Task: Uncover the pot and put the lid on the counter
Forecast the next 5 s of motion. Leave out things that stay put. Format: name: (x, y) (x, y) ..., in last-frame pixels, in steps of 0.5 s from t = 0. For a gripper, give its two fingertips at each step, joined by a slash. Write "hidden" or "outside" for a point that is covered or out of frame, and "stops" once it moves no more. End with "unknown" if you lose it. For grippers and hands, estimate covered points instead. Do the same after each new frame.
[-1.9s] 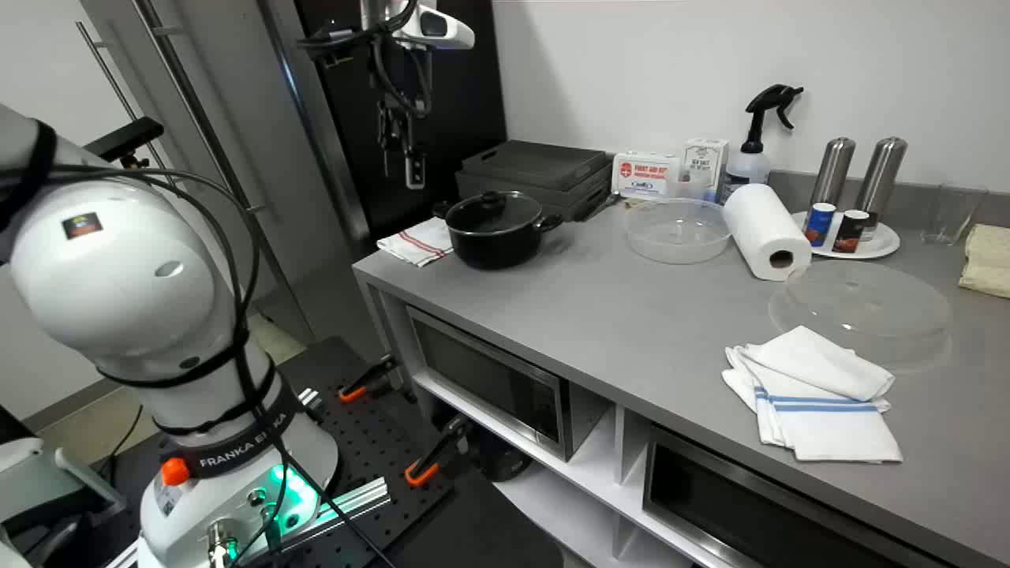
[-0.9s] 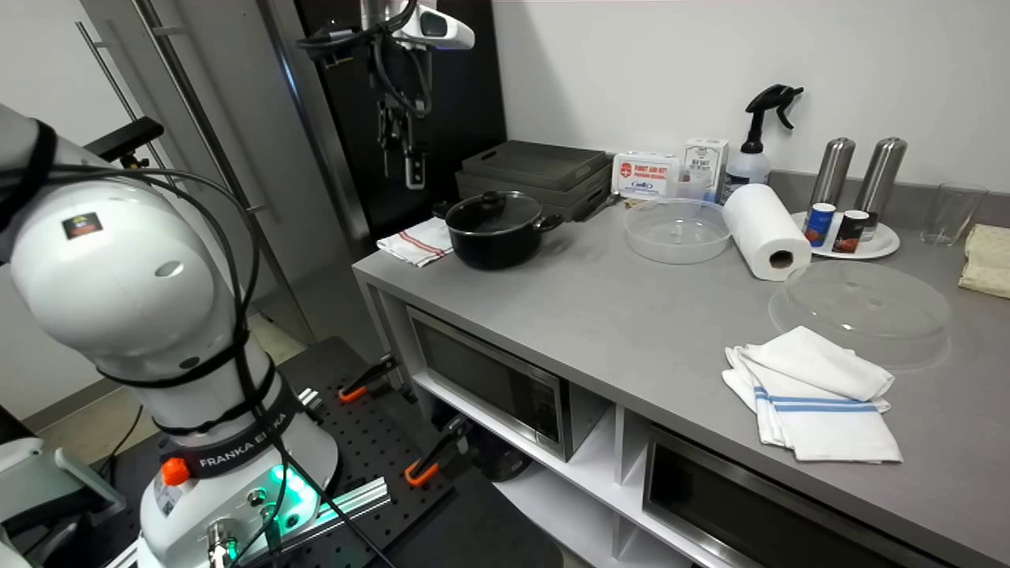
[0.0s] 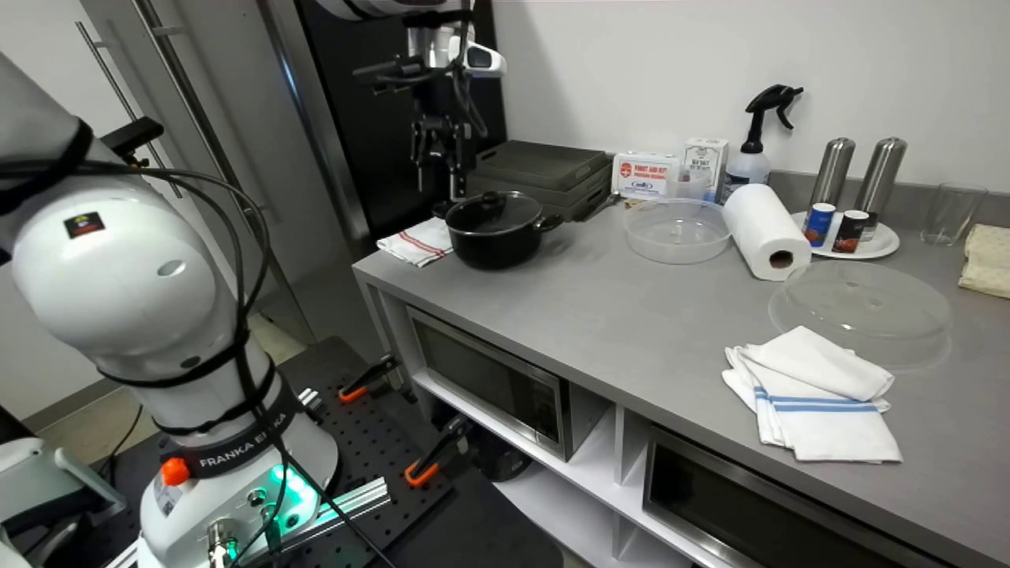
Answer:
gripper: (460, 201)/(432, 193) (482, 199)/(447, 196) (480, 192)/(443, 192) (489, 188)/(453, 189) (493, 191)/(459, 191) (489, 192)/(456, 192) (505, 187)/(473, 188) (519, 195)/(487, 195) (517, 195)/(485, 195) stops

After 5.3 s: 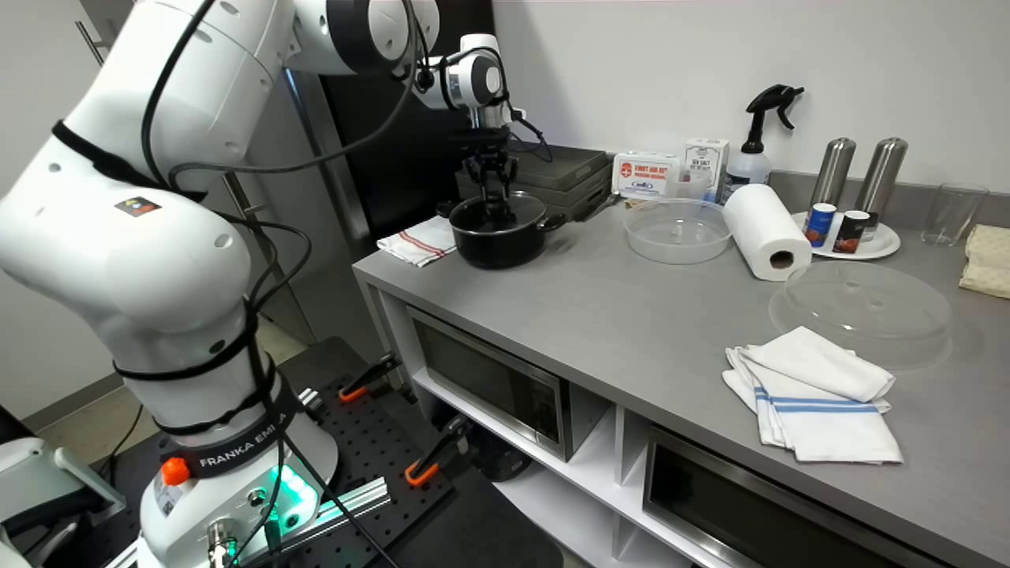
glass pot lid with black knob: (497, 211) (496, 208) (502, 197) (515, 183) (565, 194) (596, 212) (604, 239) (606, 267) (609, 295) (616, 302) (624, 310)
gripper: (506, 199)/(489, 199) (506, 197)/(489, 197) (501, 177)/(484, 177) (522, 168)/(505, 169) (575, 176)/(556, 177) (609, 196)/(589, 195) (620, 224)/(599, 218) (619, 258)/(599, 250) (620, 283)/(601, 274) (632, 300)/(613, 291) (638, 306)/(620, 297)

